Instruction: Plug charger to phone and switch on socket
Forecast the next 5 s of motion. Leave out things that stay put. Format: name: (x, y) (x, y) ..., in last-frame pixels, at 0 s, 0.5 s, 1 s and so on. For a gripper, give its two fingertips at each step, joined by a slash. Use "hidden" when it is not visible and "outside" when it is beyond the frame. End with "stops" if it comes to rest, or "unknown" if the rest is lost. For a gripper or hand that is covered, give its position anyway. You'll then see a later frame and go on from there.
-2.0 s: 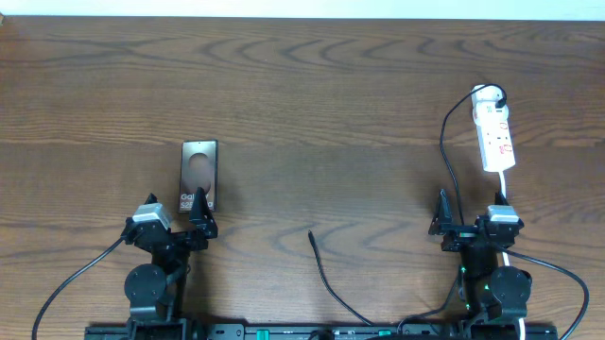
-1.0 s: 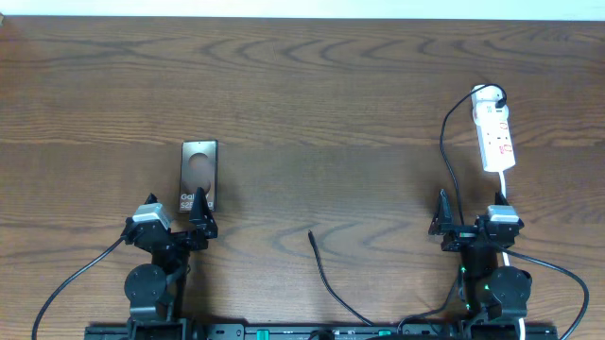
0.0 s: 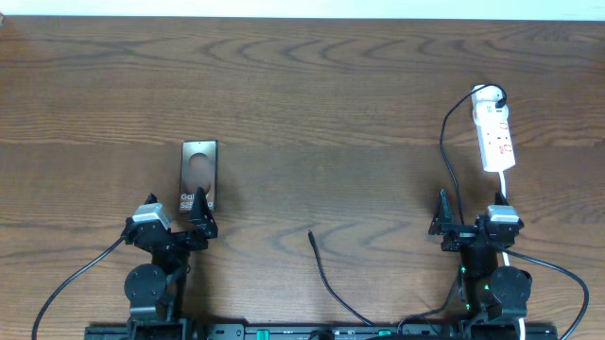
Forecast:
robot's left gripper: (159, 195)/(201, 190) (159, 195)/(201, 190) (159, 195)/(201, 190) (163, 194)/(205, 191) (157, 180)/(206, 181) (152, 142)/(201, 139) (175, 158)/(207, 155) (170, 156)/(215, 152) (179, 177)/(221, 174) (179, 184)/(221, 182) (178, 179)/(220, 176)

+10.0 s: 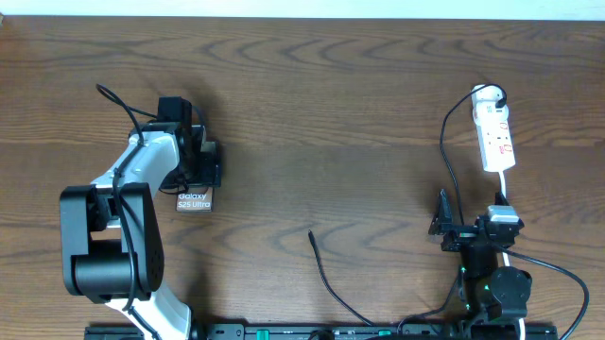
Galaxy smartphone: (197, 176) (197, 176) (197, 176) (197, 176) (197, 176) (197, 176) (197, 176) (195, 170) (192, 156) (214, 162) (234, 165)
robot's left gripper: (183, 181)/(215, 180) (183, 181)/(215, 180) (184, 181)/(214, 180) (185, 181)/(214, 180) (185, 181)/(214, 180) (185, 181)/(214, 180) (185, 181)/(214, 180) (185, 181)/(214, 180) (179, 161)/(211, 160) (207, 169)/(234, 160) (233, 179)/(250, 153)

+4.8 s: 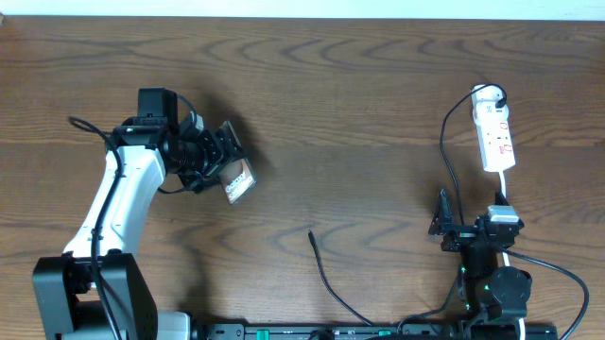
Galaxy smartphone: (228, 163) (243, 167) (255, 170) (261, 170) (263, 169) (261, 169) (255, 171) (222, 179) (204, 184) stops
robot's left gripper: (224, 175)/(245, 154) (244, 180)/(256, 150) (259, 183)/(265, 149) (263, 182)/(268, 146) (264, 182)/(268, 146) (264, 182)/(268, 146) (261, 183)/(266, 148) (219, 190)/(237, 164) (196, 195)/(218, 171) stops
robot's right gripper: (443, 191)/(495, 193) (443, 191)/(495, 193) (443, 191)/(495, 193) (443, 191)/(495, 193) (443, 191)/(495, 193) (443, 191)/(495, 193) (443, 191)/(495, 193) (443, 191)/(495, 193) (446, 190)/(498, 194) (450, 189)/(503, 194) (424, 193)/(473, 177)

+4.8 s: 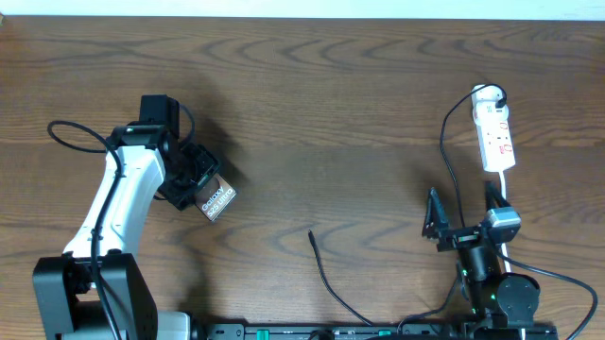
Galaxy smartphone: (202, 184) (203, 184) (203, 184) (203, 183) (223, 187) (234, 189) (238, 190) (241, 190) (244, 191) (251, 191) (255, 191)
robot's left gripper: (195, 196)/(218, 172) (195, 194)/(217, 170) (195, 194)/(217, 170) (202, 196)/(217, 167) (228, 201)/(238, 170) (239, 203)/(245, 172) (246, 204)/(251, 172) stops
robot's right gripper: (431, 190)/(482, 182) (401, 162)/(436, 140) (370, 113)/(375, 122) (296, 154)/(305, 159) (263, 174)/(278, 177) (249, 186)/(266, 187) (247, 187)/(262, 189) (250, 192)/(268, 198) (247, 196)/(260, 199) (248, 198)/(255, 200) (253, 199)/(254, 199)

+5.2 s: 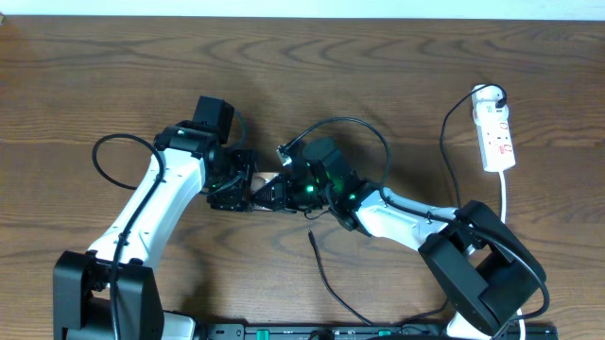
Galaxy smartphone: (257, 191) (275, 186) (290, 162) (294, 133) (295, 110) (283, 101) (264, 106) (250, 117) (247, 118) stops
robot's left gripper: (250, 206)/(256, 174) (248, 210)/(264, 172) (239, 202)/(260, 166) (229, 155)/(240, 118) (228, 119)/(234, 89) (227, 101)/(228, 74) (231, 97)/(234, 69) (235, 99)/(239, 73) (237, 97)/(240, 78) (236, 93)/(237, 86) (236, 90)/(236, 88)
robot's right gripper: (253, 199)/(253, 199) (264, 193)/(265, 193) (288, 170)/(289, 170) (304, 138)/(304, 139) (303, 122)/(303, 122) (294, 105)/(294, 106) (263, 112)/(263, 113) (248, 124)/(248, 124) (244, 126)/(244, 126) stops

